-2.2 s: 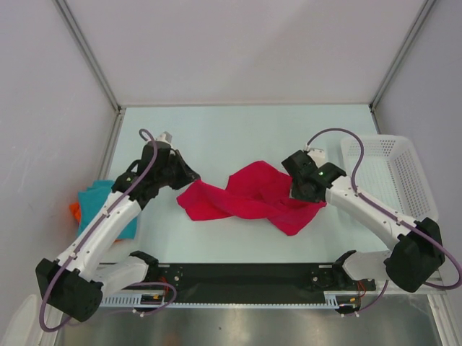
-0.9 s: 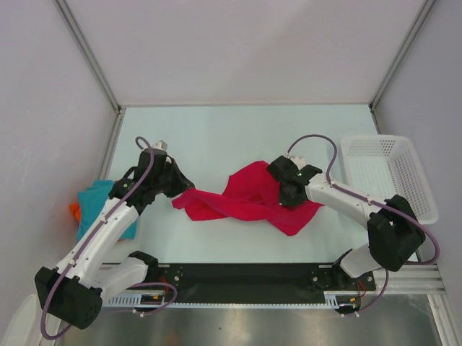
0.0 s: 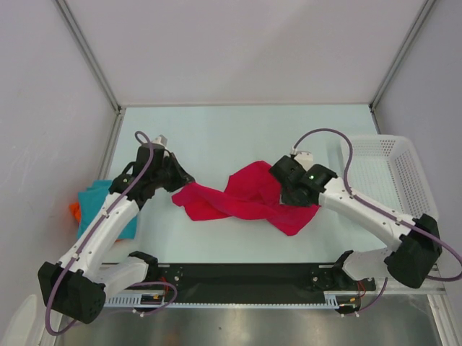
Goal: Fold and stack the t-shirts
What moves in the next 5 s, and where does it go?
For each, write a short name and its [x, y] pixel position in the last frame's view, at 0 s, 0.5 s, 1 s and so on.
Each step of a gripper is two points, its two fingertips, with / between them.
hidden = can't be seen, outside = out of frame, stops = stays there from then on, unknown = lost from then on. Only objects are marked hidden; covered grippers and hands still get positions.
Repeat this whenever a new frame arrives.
red t-shirt: [252, 197] [251, 197] [247, 199] [250, 203] [252, 205] [254, 207] [255, 208] [251, 204] [247, 184] [249, 141] [241, 134]
robot's left gripper: [193, 179]/[193, 179] [188, 179]/[188, 179] [190, 182]/[190, 182] [191, 184]/[191, 184] [190, 187]/[190, 187] [188, 187]/[188, 187] [186, 187]/[186, 187] [186, 186]/[186, 186] [164, 122]/[164, 122] [134, 101]/[134, 101] [131, 104]/[131, 104]
robot's right gripper: [287, 200]/[299, 201] [279, 203]/[290, 204] [280, 222]/[280, 222] [287, 237]/[287, 237] [289, 244]/[289, 244] [281, 241]/[292, 242] [279, 234]/[290, 235] [285, 230]/[285, 230] [320, 143]/[320, 143] [374, 93]/[374, 93] [375, 97]/[375, 97]

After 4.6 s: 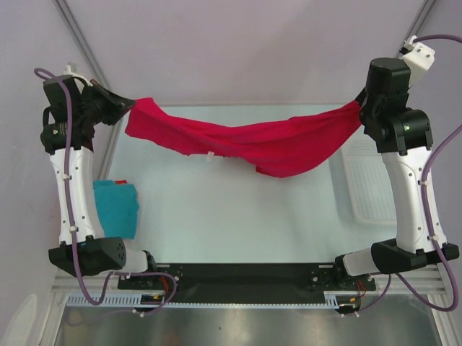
red t-shirt: [249, 139] [238, 132] [228, 125] [218, 130] [211, 165] [213, 170] [215, 172] stops
robot's left gripper: [133, 102]/[133, 102] [137, 113]/[137, 113] [107, 81]/[107, 81] [78, 84]/[78, 84] [103, 94]/[103, 94] [136, 116]/[136, 116] [138, 121]/[138, 121] [140, 126]/[140, 126] stops
robot's right gripper: [377, 90]/[377, 90] [371, 103]/[371, 103] [372, 75]/[372, 75] [401, 73]/[401, 73] [336, 102]/[336, 102] [313, 122]/[317, 123] [266, 154]/[276, 154] [242, 198]/[252, 197] [236, 197]/[245, 195] [235, 199]/[244, 198] [241, 196]/[241, 196]

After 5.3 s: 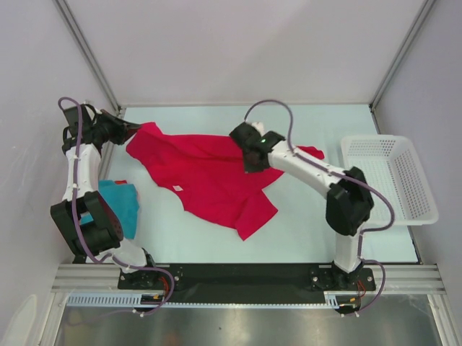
red t-shirt: [216, 173] [216, 173] [216, 174] [216, 174] [216, 174] [216, 174] [214, 172] [217, 160] [234, 162] [213, 155] [239, 164]
robot's left gripper: [140, 126]/[140, 126] [139, 125]/[139, 125] [140, 129]/[140, 129] [139, 130]/[139, 130] [139, 131]/[139, 131] [139, 131]/[139, 131] [136, 124]/[136, 124] [124, 91]/[124, 91] [117, 90]/[117, 90] [93, 43]/[93, 43] [146, 93]/[146, 93]
robot's right gripper: [254, 170]/[254, 170] [237, 187]/[248, 185] [234, 204]/[246, 201] [231, 204]/[242, 201] [239, 196]/[245, 194] [241, 195]/[241, 195] [254, 162]/[254, 162] [319, 89]/[319, 89] [373, 110]/[373, 110] [356, 103]/[356, 103] [322, 118]/[322, 118]

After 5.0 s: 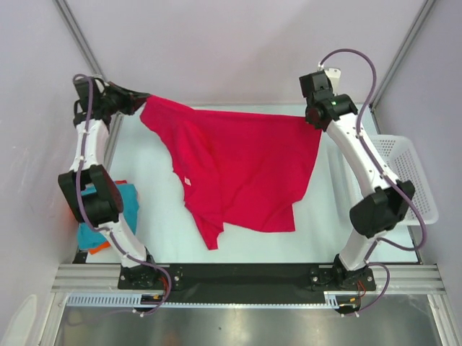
red t-shirt: [239, 164] [245, 165] [249, 168] [248, 172] stops
robot's left gripper: [149, 95]/[149, 95] [164, 89]/[164, 89] [158, 109]/[166, 91] [188, 137]/[203, 127] [198, 190]/[216, 181] [199, 204]/[219, 197] [202, 206]/[222, 199] [213, 202]/[213, 202] [206, 205]/[218, 201] [195, 202]/[209, 195] [192, 197]/[205, 190]
robot's right gripper: [322, 118]/[322, 118] [328, 111]/[328, 111] [322, 110]/[335, 112] [292, 159]/[309, 161] [293, 198]/[309, 200] [292, 201]/[307, 203] [291, 202]/[307, 204] stops

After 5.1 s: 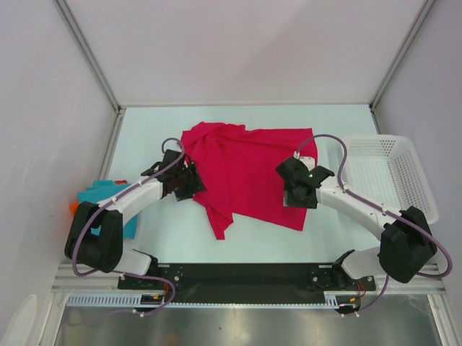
red t-shirt: [249, 172] [249, 172] [248, 172] [244, 175] [240, 177] stops
robot's left gripper: [193, 195]/[205, 189] [200, 192]/[200, 192] [193, 182]/[193, 182] [169, 177]/[169, 177] [145, 184]/[158, 171] [164, 200]/[182, 187] [189, 227]/[207, 219] [191, 237]/[213, 232] [201, 234]/[208, 233] [207, 233]/[207, 233] [200, 230]/[200, 230]
robot's right gripper: [290, 204]/[305, 205] [290, 205]/[305, 206] [295, 214]/[310, 216] [291, 215]/[306, 216] [290, 215]/[306, 216] [289, 214]/[304, 215] [288, 214]/[303, 214] [289, 210]/[305, 211] [292, 209]/[308, 210] [294, 220]/[310, 221] [288, 223]/[303, 224]

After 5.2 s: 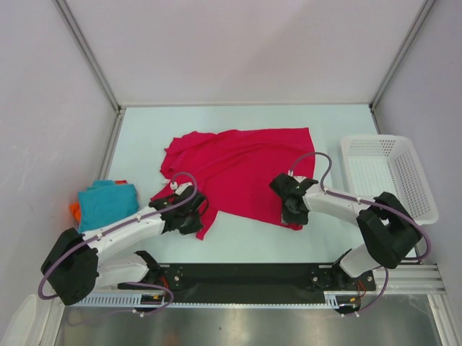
red t-shirt: [238, 178] [239, 175] [236, 160] [240, 147] [245, 131] [232, 90] [236, 137] [237, 156] [238, 162] [238, 174] [238, 174]
robot's left gripper: [198, 229]/[198, 229] [195, 220]/[195, 220] [169, 157]/[169, 157] [140, 119]/[140, 119] [153, 84]/[153, 84] [106, 30]/[106, 30] [148, 131]/[148, 131] [161, 167]/[161, 167] [168, 180]/[168, 180] [161, 187]/[172, 171] [161, 174]/[171, 156]
robot's right gripper: [289, 223]/[297, 224] [294, 220]/[294, 220] [335, 150]/[335, 150] [361, 117]/[361, 117] [335, 84]/[335, 84] [358, 51]/[358, 51] [314, 161]/[314, 161] [319, 181]/[319, 181] [326, 190]/[326, 190] [323, 191]/[336, 194] [306, 174]/[319, 177]

